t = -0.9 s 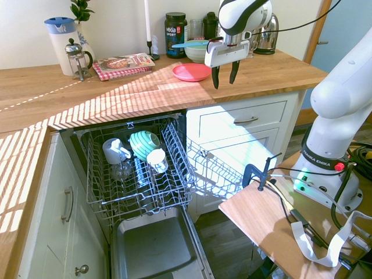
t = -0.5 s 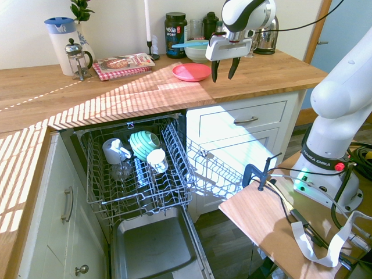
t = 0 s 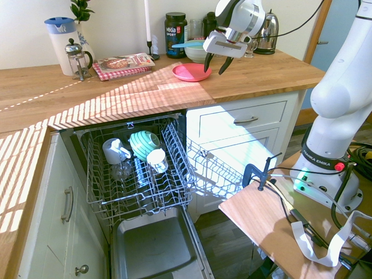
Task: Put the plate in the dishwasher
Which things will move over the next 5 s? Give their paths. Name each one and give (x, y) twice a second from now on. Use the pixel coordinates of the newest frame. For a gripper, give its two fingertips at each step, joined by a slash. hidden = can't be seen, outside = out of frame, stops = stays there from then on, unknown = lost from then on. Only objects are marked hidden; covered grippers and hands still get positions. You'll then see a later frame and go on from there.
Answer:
pink plate: (192, 72) (190, 72) (188, 72) (186, 72) (183, 69) (180, 56) (152, 92) (123, 128) (121, 144) (123, 156) (123, 163)
robot gripper: (205, 72)/(220, 74) (203, 73)/(215, 75) (201, 75)/(209, 76) (200, 76)/(205, 77) (198, 67)/(200, 67) (191, 49)/(193, 49) (152, 91)/(153, 90) (113, 133)/(113, 132) (107, 156)/(108, 154) (109, 167)/(110, 166) (109, 170)/(110, 169)

